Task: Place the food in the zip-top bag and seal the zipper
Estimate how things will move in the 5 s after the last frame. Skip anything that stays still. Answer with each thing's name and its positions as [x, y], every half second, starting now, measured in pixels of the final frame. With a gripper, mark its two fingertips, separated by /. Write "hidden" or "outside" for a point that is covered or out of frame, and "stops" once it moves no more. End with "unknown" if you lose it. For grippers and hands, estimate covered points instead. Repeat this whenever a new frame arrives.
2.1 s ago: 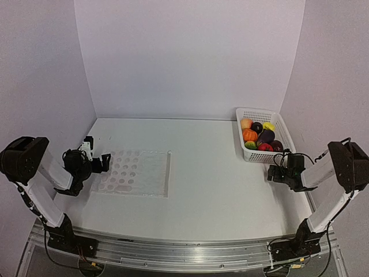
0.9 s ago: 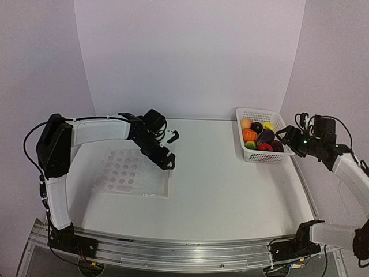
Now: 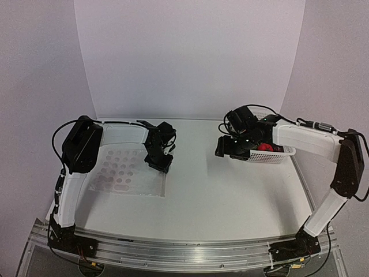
clear dotted zip-top bag: [130, 172] [130, 168] [140, 156] [142, 154] [144, 152] [150, 151] [168, 108] [178, 128] [171, 130] [164, 126] [163, 130]
robot's left gripper: [160, 169]/[166, 172] [162, 171]/[162, 171] [161, 145]/[161, 145] [161, 145]/[161, 145] [161, 143]/[161, 143] [162, 140]/[162, 140] [147, 91]/[147, 91] [143, 110]/[152, 115] [153, 124]/[153, 124] [156, 116]/[156, 116] [156, 123]/[156, 123]
robot's right gripper: [216, 154]/[231, 157] [204, 162]/[218, 165] [172, 153]/[184, 161] [169, 146]/[178, 154] [163, 145]/[169, 150] [170, 150]/[170, 150] [193, 93]/[193, 93] [170, 121]/[170, 121] [168, 129]/[168, 129] [179, 127]/[183, 128] [209, 107]/[221, 113]

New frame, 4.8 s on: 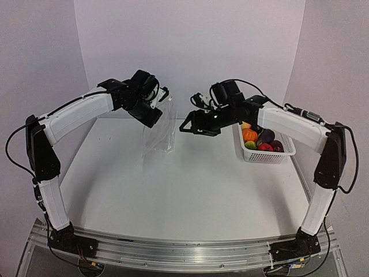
clear dotted zip-top bag: [160, 129] [167, 132] [174, 131] [174, 132] [176, 133] [180, 130] [184, 127] [180, 127] [180, 127] [183, 133] [182, 134]
orange pumpkin: [250, 136] [250, 136] [250, 136] [250, 136] [250, 136] [257, 107] [214, 93] [187, 108] [173, 122] [182, 123] [188, 122]
robot's left gripper: [154, 120]/[154, 120] [163, 124]/[163, 124] [167, 124]/[167, 124] [167, 125]/[167, 125] [167, 125]/[167, 125] [170, 123]/[170, 123] [177, 115]/[177, 115] [173, 117]/[173, 117] [177, 118]/[177, 118] [177, 123]/[177, 123] [178, 124]/[178, 124]
robot's right gripper: [182, 128]/[194, 131] [243, 106]/[258, 115] [244, 126]/[259, 129] [241, 136]/[256, 136] [241, 135]/[253, 136] [252, 110]/[265, 111] [199, 98]/[209, 100] [178, 104]/[185, 107] [165, 134]/[173, 133] [174, 127]/[189, 127] [179, 126]/[196, 125]

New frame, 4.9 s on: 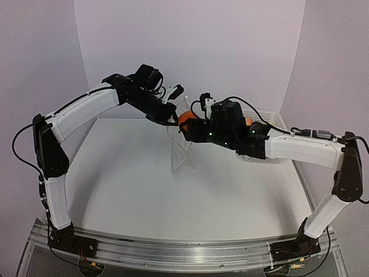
clear dotted zip-top bag: [183, 136] [179, 127] [185, 120] [185, 120] [182, 128] [180, 135] [179, 137] [177, 130] [173, 126] [174, 129] [179, 129]
orange pumpkin: [189, 122] [186, 121] [174, 127] [174, 129] [173, 137] [169, 147] [167, 150] [171, 145] [172, 151] [172, 160] [174, 160]
robot's left gripper: [179, 124]/[179, 124] [177, 118]/[177, 118] [180, 109]/[180, 109] [180, 113]/[180, 113] [177, 113]/[177, 113] [170, 128]/[170, 128] [170, 127]/[170, 127] [168, 127]/[168, 127] [149, 80]/[149, 80] [155, 115]/[155, 115] [167, 116]/[167, 116]
robot's right gripper: [182, 126]/[198, 126] [179, 130]/[196, 123] [172, 141]/[185, 127] [173, 139]/[187, 124] [168, 137]/[186, 118] [172, 101]/[195, 91] [176, 125]/[195, 126] [184, 135]/[184, 135] [184, 85]/[184, 85] [192, 119]/[192, 119] [196, 111]/[209, 118]

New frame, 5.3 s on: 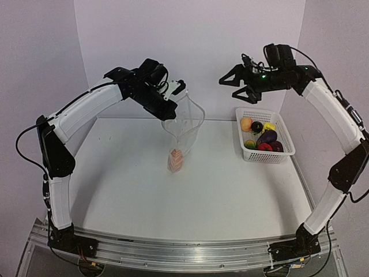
clear dotted zip-top bag: [182, 127] [182, 125] [180, 125] [180, 125] [180, 125] [180, 125] [180, 125] [178, 126] [176, 128] [178, 134] [180, 131]
purple eggplant: [268, 137] [268, 137] [268, 137] [268, 138] [267, 136] [232, 112] [198, 88] [177, 98] [182, 107] [187, 126] [187, 117]
dark round fruit: [257, 128] [257, 128] [257, 128] [257, 128] [256, 128] hidden hidden hidden [266, 140] stops
robot's right gripper: [221, 82]/[233, 95] [262, 109]/[276, 119] [259, 127]/[271, 133] [259, 137]/[270, 142] [260, 135]/[269, 139] [265, 93]/[275, 99] [193, 82]/[203, 85] [169, 99]/[181, 96] [179, 113]/[192, 108] [184, 133]/[195, 126] [184, 122]/[200, 112]

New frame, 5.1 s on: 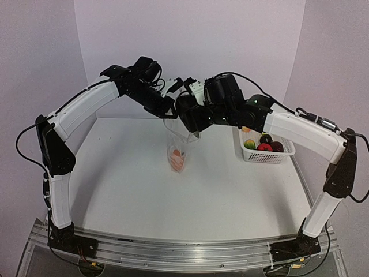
orange pumpkin: [177, 160] hidden hidden hidden hidden hidden hidden [181, 151] [180, 150] hidden [177, 151]
purple eggplant: [187, 114] [180, 151] [178, 150] [178, 151] stops
green and orange mango: [250, 145] [250, 145] [250, 145] [250, 145] [251, 146] [254, 143] [223, 116] [185, 100] [172, 117] [179, 137] [178, 145]
robot's left gripper: [177, 117]/[177, 117] [175, 115]/[175, 115] [172, 115]/[172, 115] [171, 115]/[171, 115] [171, 116]/[171, 116] [171, 116]/[171, 116] [171, 116]/[171, 116] [169, 117]/[169, 117] [166, 115]/[166, 115] [173, 117]/[173, 117] [172, 117]/[172, 117]
robot's right gripper: [182, 119]/[199, 109] [187, 110]/[205, 105] [252, 106]/[265, 113] [246, 139]/[258, 142] [244, 145]/[255, 147] [247, 143]/[255, 144] [244, 86]/[254, 87] [166, 99]/[173, 100] [163, 117]/[171, 116] [174, 124]/[184, 121] [167, 119]/[187, 111]

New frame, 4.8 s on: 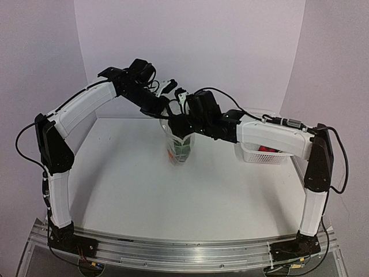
orange pumpkin: [176, 154] [180, 147] [179, 146] [179, 146] [179, 145] [179, 145] [180, 144] [180, 144] [179, 144] [174, 143] [168, 142]
purple eggplant: [181, 152] [176, 154] [176, 153] [176, 153] [175, 152] [175, 152] [175, 152] [176, 152] [175, 152] [171, 151] [168, 150]
green and orange mango: [181, 145] [174, 145] [172, 144] [171, 144] [171, 145] [171, 145] [171, 145] [171, 145] [172, 145] [175, 145] [178, 145]
dark round fruit: hidden [264, 137] [264, 137] [264, 137] [264, 137] [264, 137] [227, 129] [190, 121] [164, 116] [170, 120] [175, 124]
robot's right gripper: [169, 123]/[189, 116] [173, 95]/[193, 90] [249, 92]/[268, 98] [259, 131]/[275, 134] [256, 136]/[269, 138] [257, 137]/[267, 138] [248, 116]/[259, 116] [182, 95]/[191, 88] [154, 115]/[163, 113] [170, 131]/[182, 129] [170, 124]/[184, 122]

